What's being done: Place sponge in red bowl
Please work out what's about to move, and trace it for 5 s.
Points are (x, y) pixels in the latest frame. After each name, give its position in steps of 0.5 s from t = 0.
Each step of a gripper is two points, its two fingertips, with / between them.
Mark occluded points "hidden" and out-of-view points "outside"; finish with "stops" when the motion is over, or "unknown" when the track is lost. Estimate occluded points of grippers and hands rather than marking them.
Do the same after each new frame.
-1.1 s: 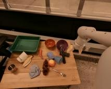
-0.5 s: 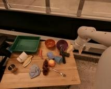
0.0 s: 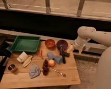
robot's right gripper: (69, 52)/(80, 53) (69, 52)/(80, 53) (69, 52)/(80, 53) (67, 52)/(77, 53) (55, 50)/(65, 49) (53, 49)/(63, 49) (49, 51)/(58, 50) (48, 53)/(57, 52) (48, 53)/(58, 52) (45, 54)/(54, 52) (45, 56)/(54, 54)

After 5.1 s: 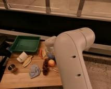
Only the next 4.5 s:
blue sponge: (51, 56) (51, 56) (51, 57) (50, 57) (49, 55) (49, 51) (50, 45) (50, 41) (48, 41) (48, 41)
robot's right gripper: (45, 56)/(54, 54) (46, 57)/(54, 54) (48, 57)/(53, 55) (50, 56)/(51, 56) (50, 55)/(50, 55) (48, 48)/(49, 48) (49, 42)/(50, 42) (51, 39)/(52, 39) (49, 38)/(49, 38) (47, 38)/(50, 39)

